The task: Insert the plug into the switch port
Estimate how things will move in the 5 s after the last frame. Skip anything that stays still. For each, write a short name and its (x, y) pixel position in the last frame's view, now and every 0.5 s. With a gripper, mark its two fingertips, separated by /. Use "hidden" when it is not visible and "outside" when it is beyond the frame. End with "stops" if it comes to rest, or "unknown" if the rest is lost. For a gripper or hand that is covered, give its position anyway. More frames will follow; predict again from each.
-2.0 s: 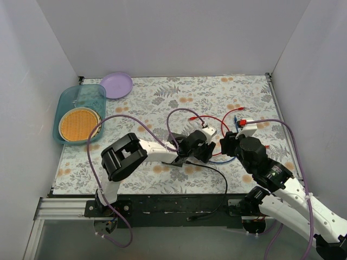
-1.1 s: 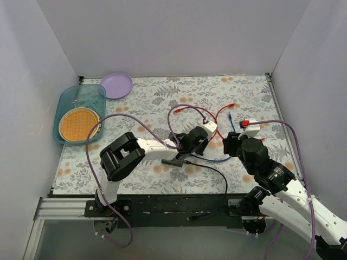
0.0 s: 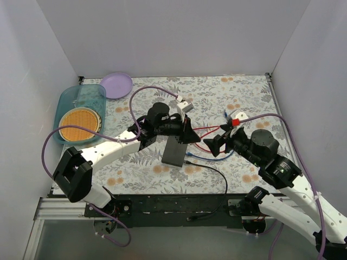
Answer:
red ethernet cable: (213, 132) (214, 135) (214, 139) (215, 141) stops
red ethernet cable: (215, 142) (212, 141) (210, 141) (208, 142) (207, 142) (208, 143) (209, 143) (210, 143) (211, 142) (210, 138) (205, 138)
robot's left gripper: (200, 138)/(201, 139) (197, 145)/(197, 147) (194, 145)/(195, 147) (187, 130)/(196, 144) (180, 127)/(190, 139) (183, 130)/(191, 141) (185, 127)/(192, 128) (188, 133)/(193, 132) (192, 131)/(192, 131) (187, 132)/(188, 132) (182, 136)/(183, 137)
robot's right gripper: (203, 139)/(219, 126) (197, 145)/(205, 134) (196, 146)/(198, 143) (196, 145)/(196, 145) (198, 144)/(198, 144) (200, 142)/(200, 142) (202, 140)/(202, 140) (202, 139)/(202, 139) (202, 139)/(202, 138) (193, 143)/(200, 132) (186, 148)/(189, 139)

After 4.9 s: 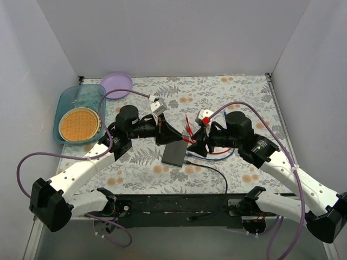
red ethernet cable: (205, 138) (205, 138) (205, 138) (205, 139) (205, 139) (208, 137) (210, 137) (211, 138) (213, 138) stops
robot's left gripper: (182, 136)/(182, 137) (182, 139)/(182, 140) (181, 138)/(182, 140) (182, 139)/(182, 140) (182, 139)/(182, 141) (175, 124)/(184, 137) (174, 120)/(187, 126) (174, 120)/(187, 126) (169, 125)/(184, 128) (160, 137)/(174, 136) (172, 132)/(184, 131)
robot's right gripper: (187, 148)/(190, 138) (186, 145)/(187, 137) (187, 145)/(187, 138) (185, 144)/(185, 139) (185, 142)/(185, 142) (186, 140)/(186, 140) (193, 138)/(193, 138) (197, 140)/(197, 140) (195, 143)/(195, 143) (195, 152)/(195, 152) (200, 152)/(200, 152)

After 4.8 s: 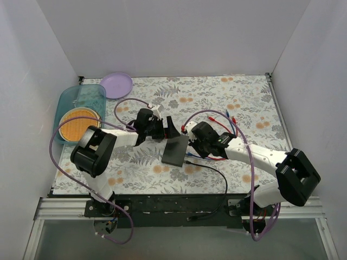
black cable: (214, 190) (214, 191) (214, 192) (214, 194) (214, 197) (214, 197) (214, 197) (214, 197) (214, 197) (210, 198) (206, 200)
robot's left gripper: (167, 135)/(180, 134) (175, 131)/(186, 131) (167, 135)/(180, 134) (176, 138)/(188, 139) stops
robot's right gripper: (200, 151)/(200, 151) (200, 152)/(200, 152) (198, 151)/(198, 151) (198, 152)/(198, 152) (198, 152)/(198, 152) (198, 154)/(198, 154) (198, 152)/(198, 152) (198, 154)/(198, 154) (198, 154)/(198, 154) (197, 154)/(197, 154) (195, 156)/(195, 156)

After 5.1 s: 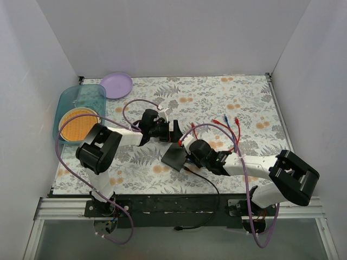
black cable: (205, 200) (205, 201) (204, 202) (204, 202) (203, 203) (201, 204) (199, 202) (197, 200) (197, 201) (199, 202) (201, 202)
robot's left gripper: (175, 140)/(187, 140) (170, 145)/(182, 145) (171, 146)/(181, 145) (171, 146)/(180, 146) (172, 146)/(180, 146) (172, 145)/(180, 146) (172, 144)/(179, 145) (172, 143)/(179, 144) (170, 144)/(180, 145) (167, 145)/(180, 144) (165, 137)/(179, 135)
robot's right gripper: (195, 156)/(195, 156) (193, 158)/(193, 158) (192, 159)/(192, 159) (192, 158)/(192, 158) (192, 158)/(192, 158) (191, 158)/(191, 158) (190, 156)/(190, 156) (188, 155)/(188, 155) (187, 155)/(187, 155) (185, 154)/(186, 152) (181, 147)/(192, 137)

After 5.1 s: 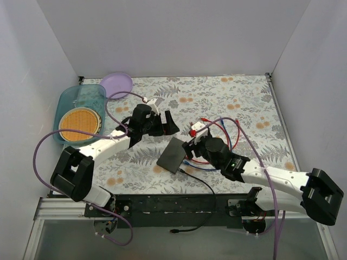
red ethernet cable: (212, 138) (212, 138) (212, 138) (212, 138) (212, 138) (212, 136) (209, 132) (207, 131) stops
robot's left gripper: (164, 131)/(179, 129) (171, 91)/(186, 88) (168, 107)/(182, 102) (167, 105)/(181, 101) (167, 107)/(181, 102) (166, 107)/(181, 103) (170, 106)/(184, 102) (180, 106)/(189, 103) (185, 109)/(188, 108) (188, 109)/(189, 109) (189, 110)/(190, 110)
robot's right gripper: (183, 145)/(196, 134) (192, 132)/(209, 125) (191, 126)/(204, 122) (192, 135)/(200, 132) (195, 139)/(196, 138) (195, 135)/(195, 135) (192, 125)/(192, 125) (191, 128)/(191, 128) (191, 127)/(191, 127) (187, 128)/(194, 122) (188, 120)/(188, 120)

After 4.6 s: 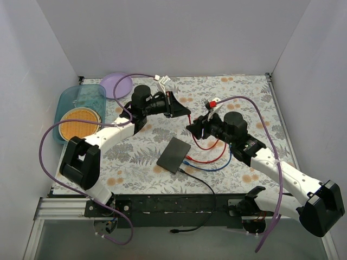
robot's left gripper: (189, 111)/(190, 111) (189, 109)/(190, 110) (177, 103)/(188, 106) (183, 106)/(189, 113) (188, 115)/(189, 120) (188, 118)/(188, 119) (188, 118)/(188, 119) (188, 118)/(188, 120) (188, 119)/(188, 120) (187, 118)/(188, 120) (184, 111)/(188, 121)
robot's right gripper: (187, 126)/(193, 121) (187, 120)/(187, 120) (189, 122)/(189, 122) (188, 130)/(188, 130) (186, 131)/(186, 131) (186, 131)/(187, 130) (184, 127)/(193, 116) (185, 124)/(190, 117) (183, 126)/(189, 118) (185, 126)/(187, 123) (188, 123)/(188, 123)

